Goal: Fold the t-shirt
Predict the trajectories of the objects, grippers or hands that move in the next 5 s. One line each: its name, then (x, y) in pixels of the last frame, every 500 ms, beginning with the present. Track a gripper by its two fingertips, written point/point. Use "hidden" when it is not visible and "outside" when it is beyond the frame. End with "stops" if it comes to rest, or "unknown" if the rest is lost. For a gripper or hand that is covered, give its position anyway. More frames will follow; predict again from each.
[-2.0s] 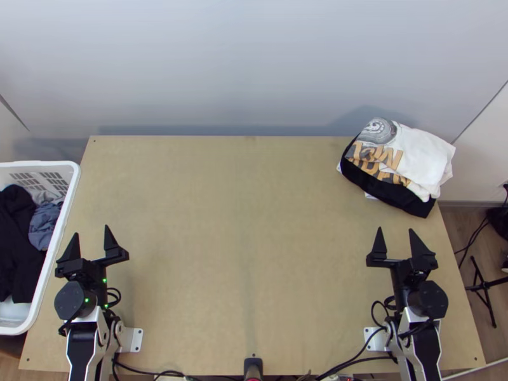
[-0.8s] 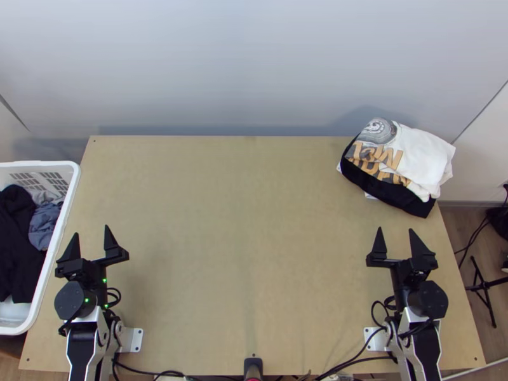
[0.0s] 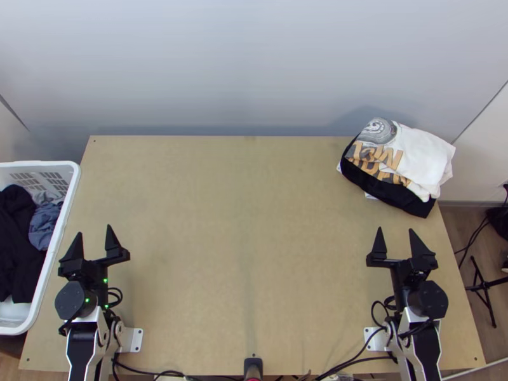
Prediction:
black t-shirt: (16, 244) (16, 244) (16, 244) (16, 244) (16, 244) (16, 244) (14, 237) (11, 224) (36, 219) (104, 228) (171, 236)
robot's left gripper: (87, 234)/(116, 227) (93, 232)/(121, 227) (57, 220)/(92, 212) outside/(27, 188) outside/(14, 207) outside/(15, 203) (10, 218)/(16, 215) outside outside (106, 165)/(106, 165) (171, 218)/(171, 218)

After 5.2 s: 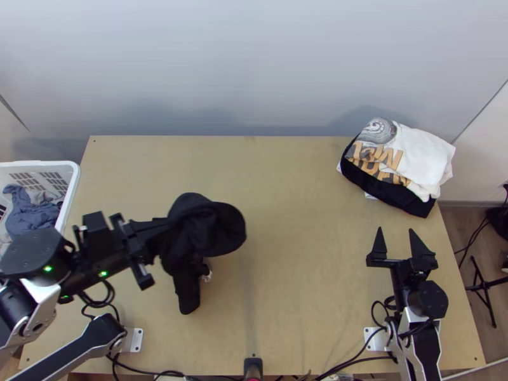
black t-shirt: (198, 240) (229, 229) (229, 223) (205, 225) (190, 223) (190, 217) (181, 210) stops
robot's left gripper: (186, 222)/(186, 222) (207, 195)/(207, 195) (204, 180)/(204, 180) (146, 178)/(146, 178) (135, 195)/(135, 195) (143, 164)/(143, 164) (119, 156)/(143, 152) (137, 228)/(155, 248) (174, 258)/(183, 280) (189, 251)/(194, 262) (198, 228)/(198, 228)

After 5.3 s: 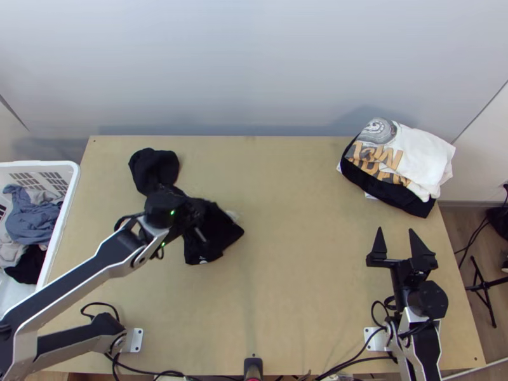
black t-shirt: (183, 208) (196, 204) (203, 206) stops
robot's left gripper: (208, 204)/(208, 204) (238, 179)/(238, 179) (251, 174)/(268, 191) (231, 178)/(253, 196) (214, 192)/(235, 208) (167, 163)/(194, 170) (104, 189)/(132, 183) (88, 213)/(115, 201) (89, 211)/(117, 199) (104, 215)/(130, 204) (102, 221)/(128, 209)
robot's right gripper: (376, 227)/(409, 229) (376, 227)/(409, 229) (376, 227)/(409, 229) (376, 227)/(409, 229) (376, 227)/(409, 229) (376, 227)/(409, 229) (376, 227)/(409, 229) (371, 228)/(403, 228) (358, 221)/(390, 214) (311, 196)/(337, 202) (261, 216)/(283, 231)

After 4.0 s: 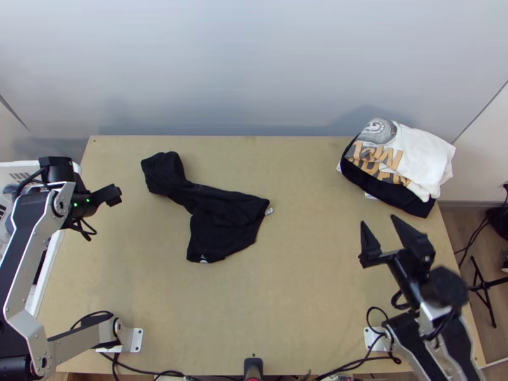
black t-shirt: (206, 209) (206, 209) (206, 209) (206, 209) (206, 209) (206, 209) (206, 208) (207, 207) (216, 207) (228, 205) (243, 203)
robot's left gripper: (89, 211)/(117, 199) (104, 215)/(130, 204) (102, 221)/(128, 209) (95, 219)/(122, 206) (91, 219)/(118, 207) (91, 220)/(118, 207) (91, 220)/(118, 207) (90, 219)/(117, 206) (102, 200)/(126, 187) (136, 181)/(156, 169) (153, 175)/(173, 165)
robot's right gripper: (358, 221)/(390, 214) (311, 196)/(337, 202) (261, 216)/(283, 231) (254, 225)/(260, 228) (243, 220)/(250, 225) (241, 218)/(248, 222) (238, 217)/(245, 221) (247, 211)/(247, 211) (282, 194)/(282, 194) (306, 190)/(306, 190) (336, 187)/(336, 187)

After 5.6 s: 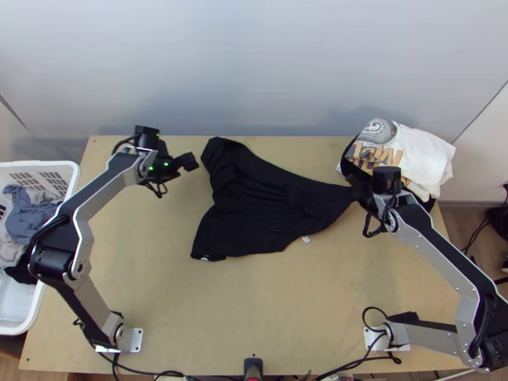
black t-shirt: (261, 203) (263, 203) (262, 203) (255, 193) (255, 198) (256, 206) stops
robot's left gripper: (180, 176)/(200, 167) (202, 171)/(220, 161) (209, 158)/(212, 156) (182, 134)/(182, 134) (162, 142)/(162, 142) (181, 200)/(181, 200) (184, 185)/(201, 186) (165, 188)/(187, 191) (166, 224)/(181, 208) (175, 231)/(188, 208) (163, 217)/(172, 193)
robot's right gripper: (357, 190)/(357, 190) (360, 191)/(360, 191) (357, 192)/(357, 192) (356, 190)/(356, 190) (361, 183)/(361, 183) (364, 184)/(364, 184) (366, 182)/(366, 182) (364, 182)/(364, 183) stops

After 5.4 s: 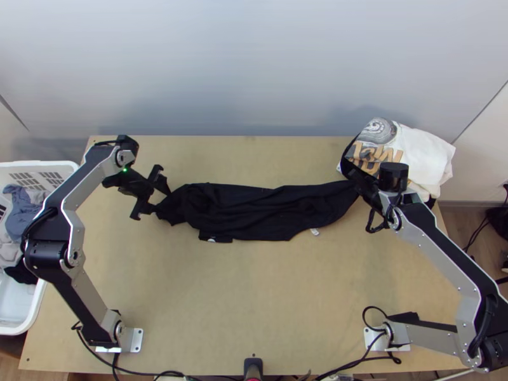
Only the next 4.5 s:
black t-shirt: (256, 209) (256, 209) (253, 206) (244, 199) (235, 191) (238, 190) (234, 185) (240, 189) (250, 197) (250, 197)
robot's left gripper: (165, 215)/(171, 199) (171, 218)/(177, 206) (178, 212)/(180, 208) (152, 189)/(152, 189) (108, 152)/(108, 152) (126, 146)/(126, 146) (131, 125)/(131, 125) (128, 127)/(129, 124) (135, 140)/(146, 120) (139, 154)/(159, 144)
robot's right gripper: (359, 182)/(359, 182) (360, 182)/(360, 182) (360, 182)/(360, 182) (362, 181)/(362, 181) (368, 172)/(368, 172) (368, 172)/(368, 172) (368, 174)/(368, 174) (370, 174)/(371, 174) (369, 176)/(369, 176) (366, 175)/(366, 175)

